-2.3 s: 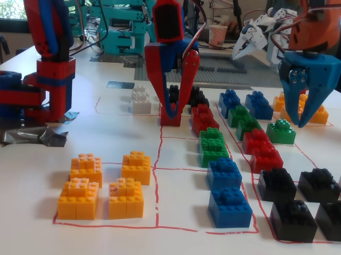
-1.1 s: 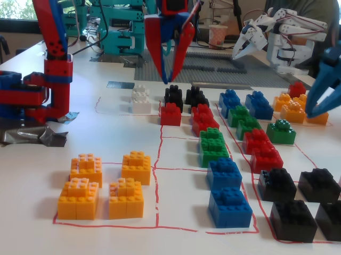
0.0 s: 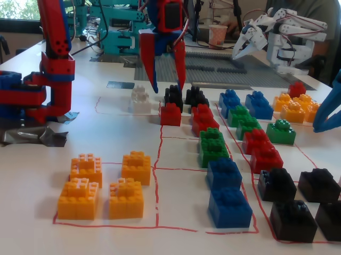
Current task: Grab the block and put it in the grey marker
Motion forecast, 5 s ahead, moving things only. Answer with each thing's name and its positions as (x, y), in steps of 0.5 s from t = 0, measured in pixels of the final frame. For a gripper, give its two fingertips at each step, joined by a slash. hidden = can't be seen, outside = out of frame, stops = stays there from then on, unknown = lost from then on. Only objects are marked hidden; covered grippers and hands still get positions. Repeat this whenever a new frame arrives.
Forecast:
black toy block: (174, 102) (174, 102) (174, 102) (174, 102) (174, 101) (172, 92) (171, 72) (165, 54) (145, 41) (126, 45) (122, 56)
left gripper: (157, 93)/(181, 90) (161, 96)/(190, 93) (161, 99)/(190, 97) (160, 105)/(188, 102) (160, 106)/(185, 103) (161, 97)/(183, 94) (159, 78)/(182, 75) (153, 60)/(175, 56) (136, 46)/(152, 42) (122, 50)/(131, 47) (119, 61)/(125, 57)
right gripper: (313, 129)/(315, 132) (313, 129)/(315, 132) (313, 129)/(315, 132) (313, 129)/(315, 132) (316, 131)/(319, 134) (322, 131)/(325, 135) (308, 127)/(312, 130) (290, 122)/(294, 125) (286, 123)/(290, 126) (285, 125)/(289, 128) (286, 126)/(290, 129)

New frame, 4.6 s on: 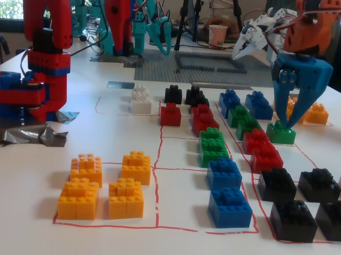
black toy block: (123, 47) (121, 58) (119, 66) (117, 72) (117, 75) (117, 78) stops
left gripper: (119, 52)/(127, 48) (118, 63)/(125, 59) (116, 71)/(123, 67) (114, 77)/(121, 73) (114, 80)/(121, 76) (113, 77)/(120, 73) (112, 67)/(117, 64) (110, 45)/(114, 43) (124, 35)/(127, 34) (150, 50)/(154, 47) (166, 67)/(171, 64)
right gripper: (285, 126)/(289, 129) (286, 126)/(290, 129) (286, 126)/(290, 129) (286, 126)/(290, 129) (286, 126)/(290, 129) (295, 126)/(299, 129) (287, 120)/(302, 121) (272, 114)/(301, 115) (272, 116)/(304, 116) (272, 119)/(304, 120) (267, 125)/(299, 126)

